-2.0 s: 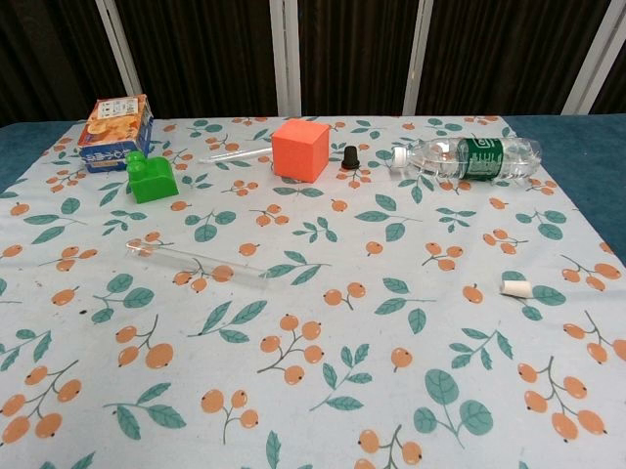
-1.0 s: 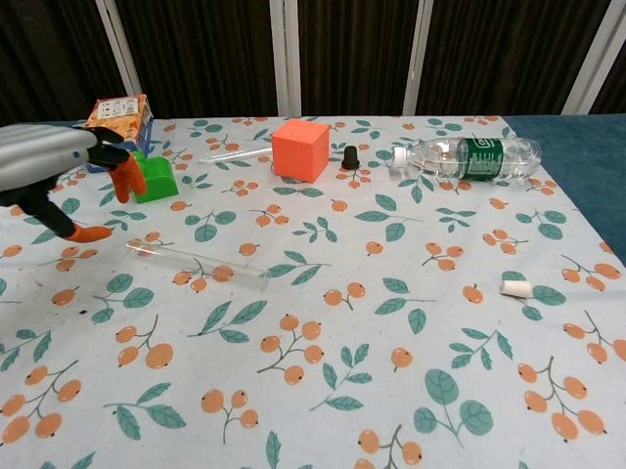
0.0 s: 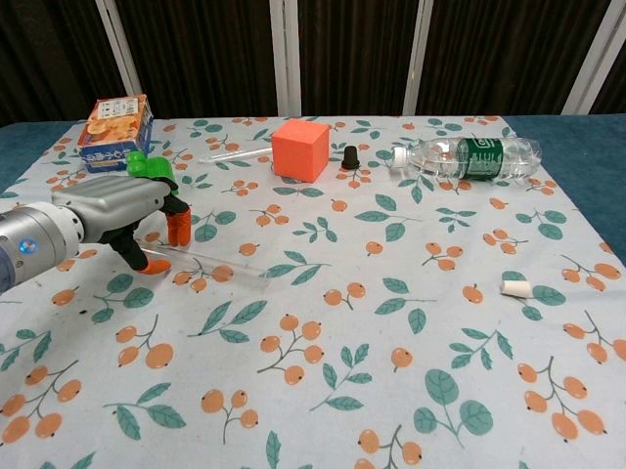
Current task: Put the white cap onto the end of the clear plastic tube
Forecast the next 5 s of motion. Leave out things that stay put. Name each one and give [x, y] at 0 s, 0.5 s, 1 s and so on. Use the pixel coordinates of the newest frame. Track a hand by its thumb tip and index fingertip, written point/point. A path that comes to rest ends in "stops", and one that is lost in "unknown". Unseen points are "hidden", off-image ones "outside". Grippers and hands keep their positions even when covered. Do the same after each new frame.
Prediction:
clear plastic tube: [198, 261] [204, 255] [212, 227] [214, 174] [202, 118] [197, 98] [197, 96] [191, 86] [188, 91] [187, 94] [184, 99]
left robot hand: [169, 264]/[174, 244] [179, 261]/[179, 246] [185, 234]/[181, 225] [181, 185]/[174, 179] [170, 136]/[164, 129] [166, 118]/[160, 112] [169, 115]/[164, 108] [162, 101]/[156, 96] [161, 104]/[156, 100] [159, 107]/[155, 102] [156, 108]/[152, 104]
right robot hand: outside outside outside outside [560, 257]/[538, 219] [535, 274]/[522, 242] [516, 292]/[509, 264] [516, 290]/[512, 263] [518, 296]/[515, 270] [521, 301]/[520, 278] [516, 298]/[515, 275]

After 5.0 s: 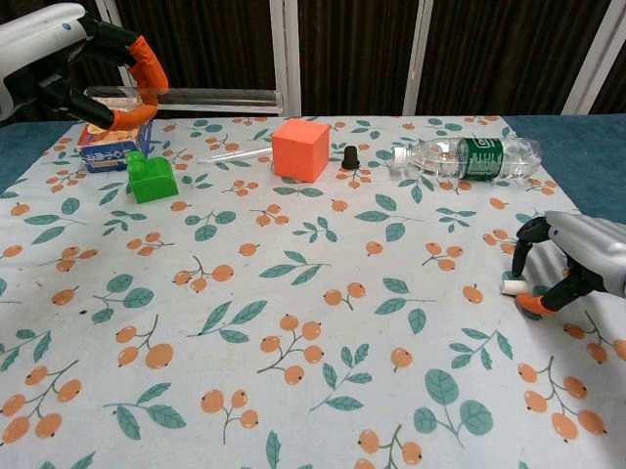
clear plastic tube: [184, 99] [187, 105] [239, 123] [286, 136] [303, 140] [316, 141] [323, 140] [318, 138] [317, 138] [314, 141] [321, 141]
white cap: [515, 287] [519, 281] [520, 189] [496, 121] [457, 112] [443, 110] [440, 111] [438, 111] [432, 115] [430, 119] [425, 119]
left robot hand: [156, 108]/[152, 104] [159, 114]/[155, 109] [212, 139]/[203, 136] [258, 155]/[248, 154] [273, 159]/[264, 159] [284, 161]/[274, 160] [290, 160]/[280, 159] [287, 156]/[277, 155] [286, 157]/[277, 156] [285, 158]/[275, 157] [290, 157]/[280, 157]
right robot hand: [516, 298]/[515, 275] [519, 291]/[523, 273] [520, 200]/[523, 180] [497, 133]/[498, 110] [460, 125]/[460, 101] [445, 122]/[445, 100] [442, 123]/[442, 100] [441, 123]/[442, 100] [434, 128]/[435, 104] [432, 132]/[433, 108] [427, 132]/[428, 108]

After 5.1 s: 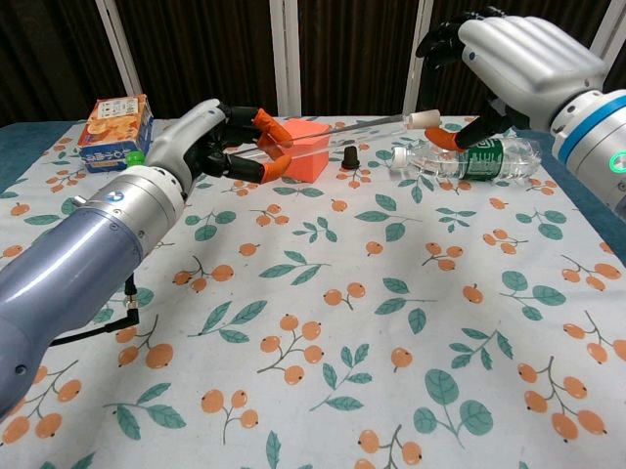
clear plastic tube: [322, 141] [326, 142] [330, 142] [333, 140] [334, 139] [335, 136] [336, 134] [325, 153] [299, 193] [281, 231] [262, 243]
white cap: [424, 119] [425, 121] [422, 122] [422, 122] [422, 120] [423, 120] [426, 119] [413, 149] [383, 196] [358, 237] [339, 252]
left robot hand: [291, 157]/[281, 157] [295, 157]/[285, 158] [299, 159]/[289, 160] [303, 159]/[293, 159] [305, 156]/[295, 157] [305, 153]/[295, 154] [307, 149]/[297, 150] [298, 163]/[288, 161] [274, 202]/[265, 198] [254, 235]/[242, 224] [236, 249]/[224, 234]
right robot hand: [426, 132]/[427, 108] [427, 134]/[428, 111] [424, 135]/[424, 111] [424, 135]/[423, 111] [424, 133]/[423, 110] [424, 132]/[424, 108] [428, 128]/[412, 88] [451, 141]/[430, 92] [490, 129]/[472, 79] [506, 117]/[487, 63] [513, 123]/[494, 69]

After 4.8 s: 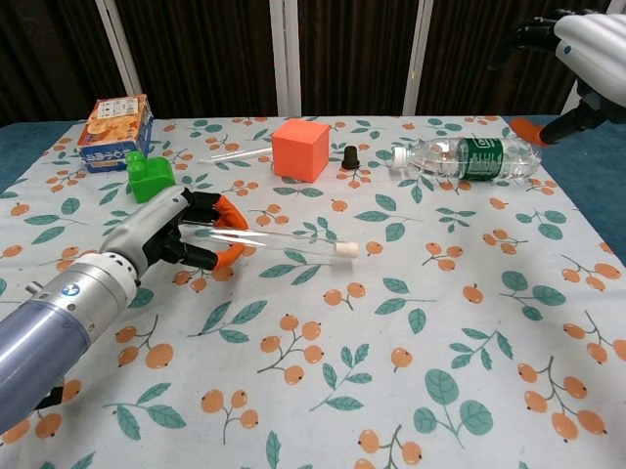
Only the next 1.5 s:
clear plastic tube: [269, 241] [249, 246] [227, 262] [227, 262]
white cap: [345, 249] [326, 259] [308, 257] [308, 257]
left robot hand: [243, 246]/[231, 233] [222, 253]/[211, 237] [202, 257]/[205, 226] [143, 203]/[147, 146]
right robot hand: [511, 122]/[491, 68] [517, 125]/[500, 70] [528, 128]/[508, 70] [581, 122]/[564, 54]

